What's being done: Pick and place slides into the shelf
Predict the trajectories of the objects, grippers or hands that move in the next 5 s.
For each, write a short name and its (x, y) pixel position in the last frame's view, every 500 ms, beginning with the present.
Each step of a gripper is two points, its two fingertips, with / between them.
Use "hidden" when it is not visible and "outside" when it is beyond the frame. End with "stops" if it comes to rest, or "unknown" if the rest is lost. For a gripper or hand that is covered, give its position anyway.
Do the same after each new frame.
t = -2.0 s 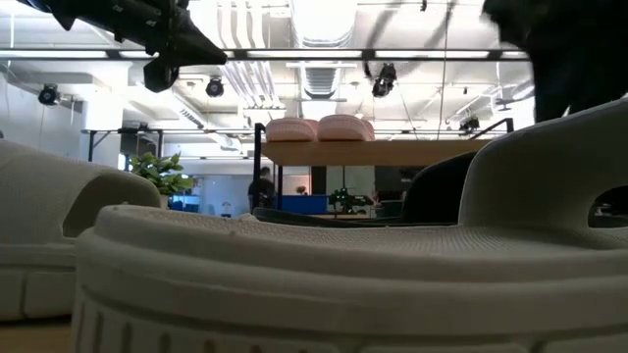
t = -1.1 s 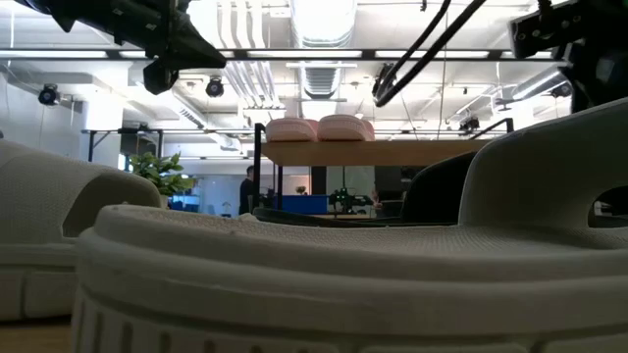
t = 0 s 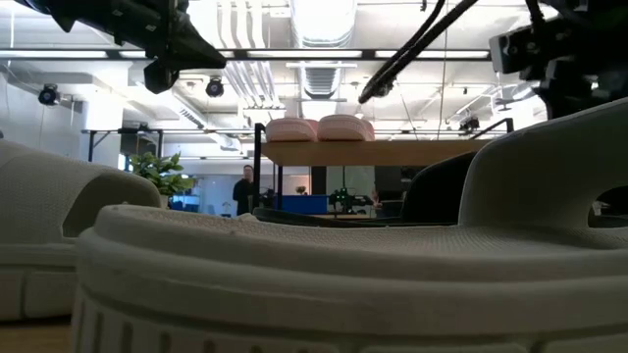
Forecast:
black slide: (603, 208) (603, 204) (603, 199) (599, 172) (468, 48) (448, 87) (453, 102) (458, 118) (463, 122) (467, 122) (470, 124)
robot's right gripper: (579, 177)/(559, 164) (595, 203)/(575, 185) (594, 210)/(587, 200) (569, 182)/(569, 182) (453, 56)/(453, 56) (441, 89)/(441, 89) (433, 115)/(433, 114) (448, 131)/(448, 131) (456, 124)/(456, 124) (455, 128)/(455, 128) (459, 130)/(456, 123)

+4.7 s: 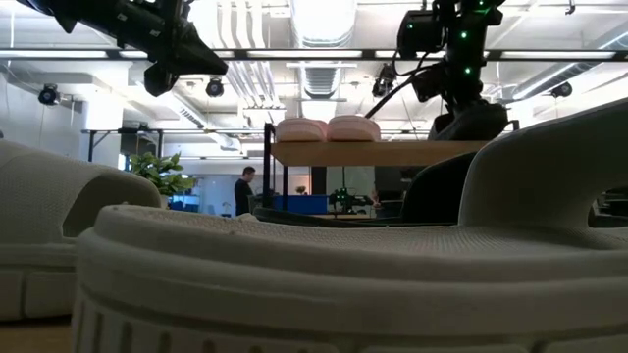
robot's left gripper: (225, 69)/(225, 68) (225, 69)/(225, 68) (225, 69)/(225, 68) (225, 69)/(225, 68) (225, 69)/(225, 68) (225, 57)/(225, 55) (240, 39)/(240, 39) (309, 53)/(309, 53) (380, 82)/(381, 81) (404, 126)/(405, 139) (427, 141)/(428, 159)
robot's right gripper: (456, 130)/(455, 128) (457, 125)/(455, 118) (462, 129)/(459, 121) (470, 129)/(467, 122) (485, 99)/(488, 101) (501, 71)/(507, 77) (550, 18)/(560, 34) outside outside outside outside

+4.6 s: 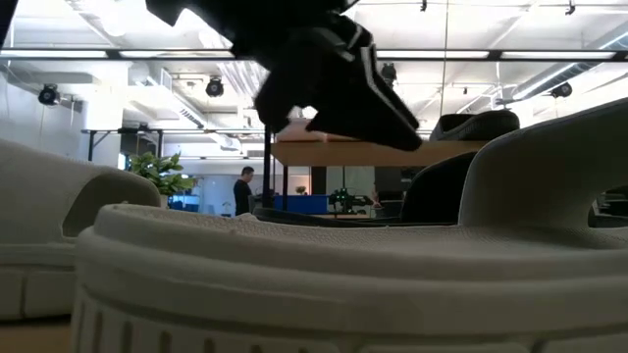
black slide: (397, 208) (397, 208) (399, 205) (396, 181) (383, 113) (366, 21) (375, 40) (387, 72) (399, 107) (400, 110) (402, 112)
robot's left gripper: (411, 126)/(413, 139) (430, 139)/(432, 158) (464, 174)/(466, 186) (463, 166)/(463, 166) (379, 98)/(379, 98) (347, 21)/(347, 20) (358, 27)/(358, 27) (369, 59)/(370, 60) (377, 97)/(380, 98) (378, 99)/(381, 100) (375, 102)/(385, 103)

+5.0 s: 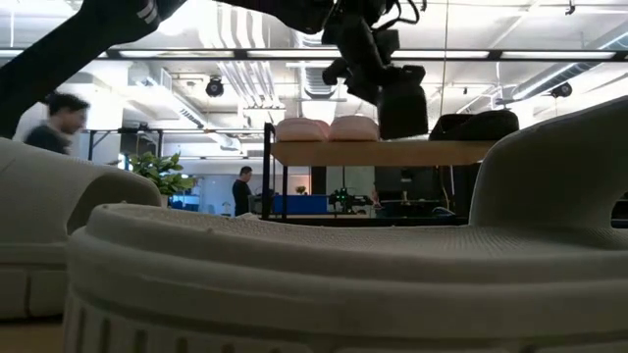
black slide: (402, 112) (407, 122) (404, 122) (401, 123) (401, 123) (401, 123) (401, 123) (404, 124) (407, 126) stops
robot's left gripper: (374, 103)/(385, 104) (373, 110)/(389, 113) (364, 118)/(379, 123) (365, 100)/(379, 105) (319, 68)/(329, 71) (237, 83)/(248, 82) (189, 102)/(200, 100) (187, 107)/(198, 104) (194, 103)/(205, 99) (196, 103)/(207, 100) (200, 102)/(210, 100)
robot's right gripper: outside outside outside outside (482, 2)/(496, 15) (448, 55)/(455, 61) (407, 101)/(407, 101) (395, 122)/(395, 122) (409, 129)/(409, 129) (423, 108)/(423, 108) (434, 114)/(434, 114)

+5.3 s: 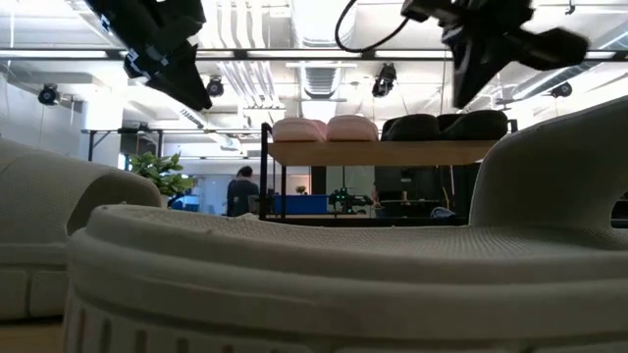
white slide: (44, 230) (44, 230) (44, 230) (44, 230) (71, 215) (117, 188) (162, 162) (283, 177) (315, 208) (323, 215) (324, 216)
robot's left gripper: (201, 107)/(209, 104) (190, 135)/(183, 129) (138, 113)/(115, 92) (44, 93)/outside (90, 135)/(6, 140) (84, 169)/(28, 177) (203, 148)/(203, 148) (287, 167)/(287, 167) (313, 188)/(321, 193) (292, 184)/(304, 192) (259, 160)/(258, 159)
robot's right gripper: (457, 109)/(457, 109) (513, 105)/(514, 106) (599, 143)/(614, 149) outside outside outside outside (601, 144)/(626, 149) (608, 145)/outside (618, 133)/outside outside

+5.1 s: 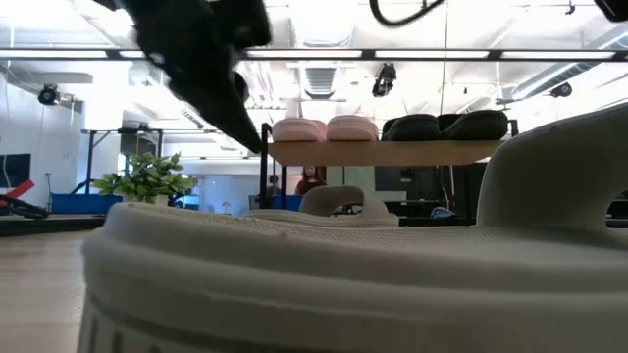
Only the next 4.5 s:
white slide: (324, 216) (324, 216) (324, 216) (324, 216) (324, 216) (321, 216) (308, 216) (295, 216) stops
white slide: (398, 262) (398, 262) (398, 262) (400, 262) (426, 259) (507, 247) (464, 234) (421, 221) (412, 219) (412, 219)
robot's left gripper: (260, 149)/(256, 141) (181, 169)/(143, 140) (130, 219)/(111, 209) outside (108, 341)/(103, 341) (366, 258)/(365, 257) (415, 238)/(415, 238) (307, 185)/(307, 184) (215, 211)/(215, 211) (249, 217)/(249, 217)
robot's right gripper: outside outside outside outside outside outside (481, 241)/(490, 241) (523, 209)/(532, 211) (504, 194)/(515, 202) (448, 196)/(457, 204)

